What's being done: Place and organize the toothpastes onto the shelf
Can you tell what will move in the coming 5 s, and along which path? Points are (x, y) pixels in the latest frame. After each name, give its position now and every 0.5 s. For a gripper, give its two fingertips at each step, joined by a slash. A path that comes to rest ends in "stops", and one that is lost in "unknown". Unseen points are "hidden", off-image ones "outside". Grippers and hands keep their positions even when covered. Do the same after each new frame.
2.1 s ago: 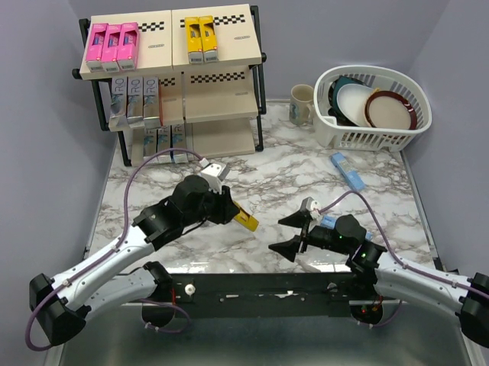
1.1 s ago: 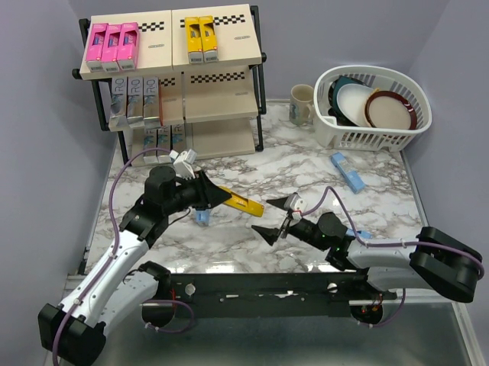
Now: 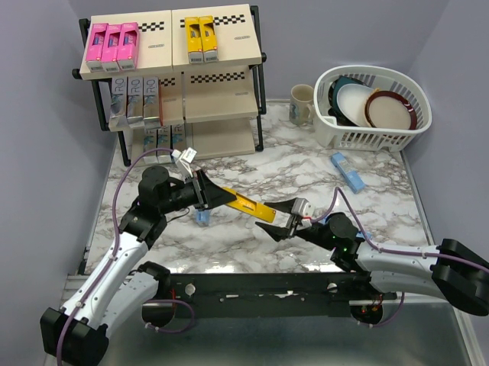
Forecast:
yellow toothpaste box: (247, 204) (248, 204) (245, 196) (248, 155) (255, 91) (256, 33) (236, 26) (235, 39) (233, 39) (227, 41) (227, 42)
robot's left gripper: (233, 196)/(236, 196) (234, 195)/(237, 194) (221, 179)/(236, 179) (146, 167)/(173, 165) (146, 175)/(174, 174) (147, 175)/(176, 174) (149, 175)/(178, 175) stops
robot's right gripper: (255, 222)/(264, 203) (258, 218)/(263, 206) (257, 216)/(262, 204) (260, 179)/(268, 169) (266, 108)/(279, 101) (258, 55)/(272, 49) (238, 52)/(251, 46) (233, 50)/(251, 42) (228, 55)/(246, 47) (217, 60)/(234, 50) (218, 61)/(234, 51)

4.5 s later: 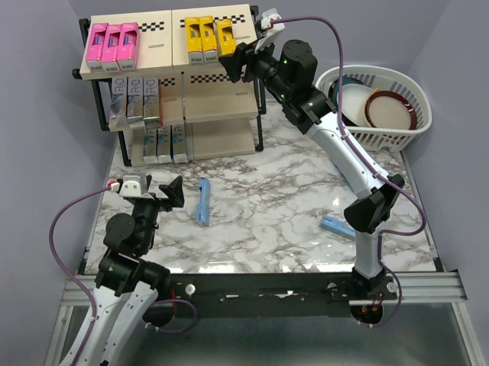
robot's left gripper: (151, 175)/(180, 175) (152, 175)/(180, 176) (152, 175)/(181, 176) (153, 175)/(181, 176) (153, 175)/(181, 176) (153, 175)/(181, 176) (163, 178)/(189, 179) (184, 204)/(206, 197) (192, 216)/(216, 211) (204, 219)/(219, 218) (207, 221)/(223, 219)
robot's right gripper: (217, 59)/(235, 50) (218, 61)/(234, 51) (223, 63)/(237, 52) (226, 59)/(235, 51) (225, 59)/(235, 51) (227, 61)/(240, 51) (268, 118)/(290, 101) (288, 194)/(308, 183) (285, 206)/(304, 197) stops

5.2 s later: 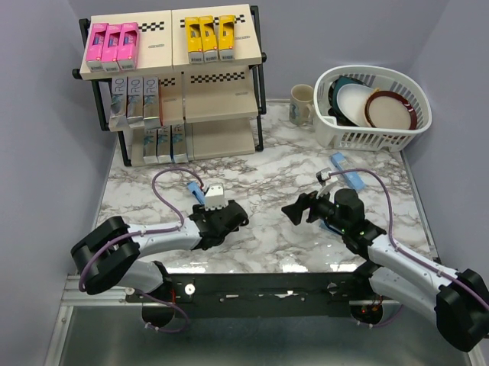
blue toothpaste box: (206, 201) (206, 202) (214, 201) (233, 202) (253, 201) (264, 202) (269, 202) (272, 204) (273, 207) (276, 203) (280, 201)
robot's left gripper: (208, 222)/(230, 219) (211, 215)/(227, 209) (217, 218)/(225, 216) (234, 225)/(243, 227) (243, 223)/(251, 229) (255, 224)/(263, 230) (260, 223)/(268, 229) (261, 225)/(268, 231) (255, 218)/(275, 234) (241, 218)/(261, 228) (253, 214)/(263, 217)
robot's right gripper: (283, 208)/(301, 199) (283, 208)/(301, 199) (282, 208)/(300, 200) (278, 210)/(291, 206) (274, 207)/(280, 203) (270, 203)/(274, 200) (268, 204)/(272, 202) (269, 204)/(272, 202) (271, 202)/(273, 202) (274, 198)/(276, 198) (280, 195)/(280, 194)

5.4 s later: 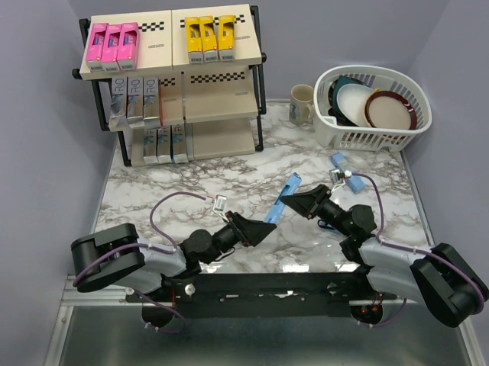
blue toothpaste box: (282, 201) (282, 202) (280, 200) (264, 181) (237, 145) (203, 113) (199, 96) stops
robot's left gripper: (268, 222)/(276, 224) (271, 220)/(277, 222) (273, 219)/(277, 221) (258, 202)/(264, 205) (229, 164)/(241, 164) (200, 133)/(212, 131) (195, 115)/(206, 113) (194, 109)/(204, 108) (191, 107)/(206, 106) (186, 106)/(212, 104) (193, 140)/(221, 141)
robot's right gripper: (281, 196)/(281, 196) (282, 197)/(282, 196) (281, 197)/(281, 196) (290, 195)/(297, 189) (303, 192)/(323, 189) (312, 193)/(333, 192) (310, 194)/(332, 193) (310, 195)/(331, 193) (308, 196)/(329, 194) (308, 196)/(329, 194) (305, 191)/(328, 191)

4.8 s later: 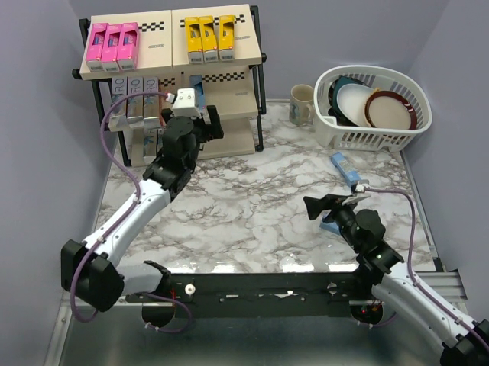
blue toothpaste box: (345, 230) (345, 230) (345, 230) (345, 230) (344, 227) (339, 221) (333, 214) (326, 208) (320, 201) (315, 193) (314, 192)
robot's left gripper: (190, 117)/(217, 116) (187, 176)/(213, 181) (187, 196)/(211, 203) (188, 197)/(212, 204) (190, 198)/(213, 206) (193, 199)/(216, 207) (206, 206)/(226, 212) (224, 214)/(242, 219) (247, 211)/(265, 218) (280, 207)/(301, 220) (290, 207)/(312, 220)
robot's right gripper: (306, 196)/(327, 194) (308, 201)/(330, 207) (335, 220)/(350, 243) (342, 214)/(351, 240) (336, 213)/(343, 235) (331, 217)/(337, 227) (318, 212)/(329, 224) (318, 212)/(325, 220) (313, 199)/(318, 204) (308, 200)/(311, 203) (307, 199)/(310, 202)

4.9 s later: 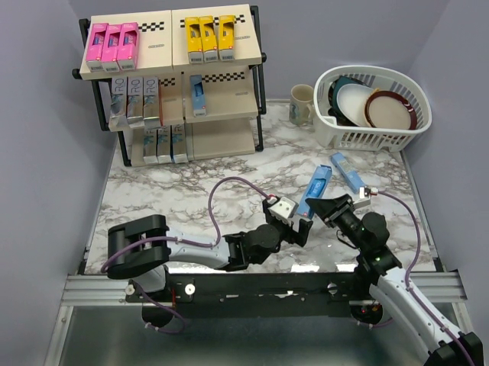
blue toothpaste box: (314, 192) (315, 192) (314, 192) (314, 192) (299, 195) (268, 162) (230, 119) (219, 104) (220, 98) (217, 97) (216, 96)
robot's left gripper: (289, 208)/(312, 221) (293, 205)/(314, 215) (300, 205)/(315, 213) (301, 206)/(312, 212) (290, 205)/(299, 210) (263, 177)/(273, 180) (226, 132)/(237, 131) (217, 114)/(227, 113) (219, 108)/(228, 107) (214, 106)/(224, 106) (212, 105)/(226, 105)
robot's right gripper: (307, 199)/(310, 202) (307, 199)/(309, 202) (307, 200)/(309, 203) (307, 200)/(309, 203) (306, 201)/(314, 206) (318, 195)/(333, 197) (317, 198)/(334, 199) stops

